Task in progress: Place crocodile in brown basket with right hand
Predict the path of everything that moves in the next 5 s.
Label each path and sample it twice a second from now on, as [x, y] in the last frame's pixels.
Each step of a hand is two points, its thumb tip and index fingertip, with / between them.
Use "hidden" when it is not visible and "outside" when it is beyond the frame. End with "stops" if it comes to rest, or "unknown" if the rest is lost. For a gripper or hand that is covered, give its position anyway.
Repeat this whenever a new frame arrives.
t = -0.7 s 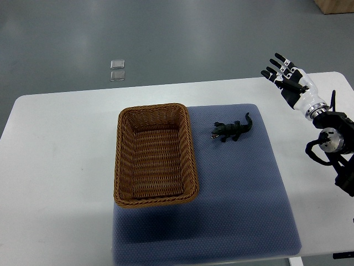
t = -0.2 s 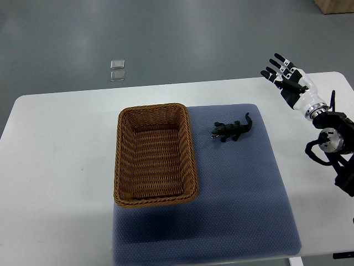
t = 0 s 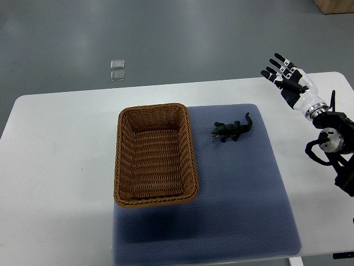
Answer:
white and black five-fingered robot hand: [276, 83]/[276, 54] [277, 82]/[277, 53] [277, 81]/[277, 52] [270, 78]/[271, 47] [242, 102]/[230, 68] [235, 136]/[206, 106] [238, 143]/[204, 122] [241, 139]/[205, 122] [243, 136]/[207, 123] [244, 137]/[209, 126] [245, 138]/[211, 129]

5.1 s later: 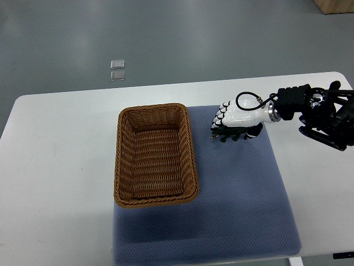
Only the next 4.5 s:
dark green toy crocodile: [232, 129] [234, 130] [235, 129] [231, 115] [195, 117] [168, 142] [158, 163] [157, 169] stops
white and black five-fingered robot hand: [244, 138]/[212, 130] [242, 139]/[214, 132] [243, 137]/[216, 130] [240, 123]/[211, 115] [205, 123]/[174, 116] [179, 145]/[145, 142] [172, 154]/[131, 147] [179, 123]/[143, 90] [214, 84]/[211, 46] [244, 86]/[239, 53]

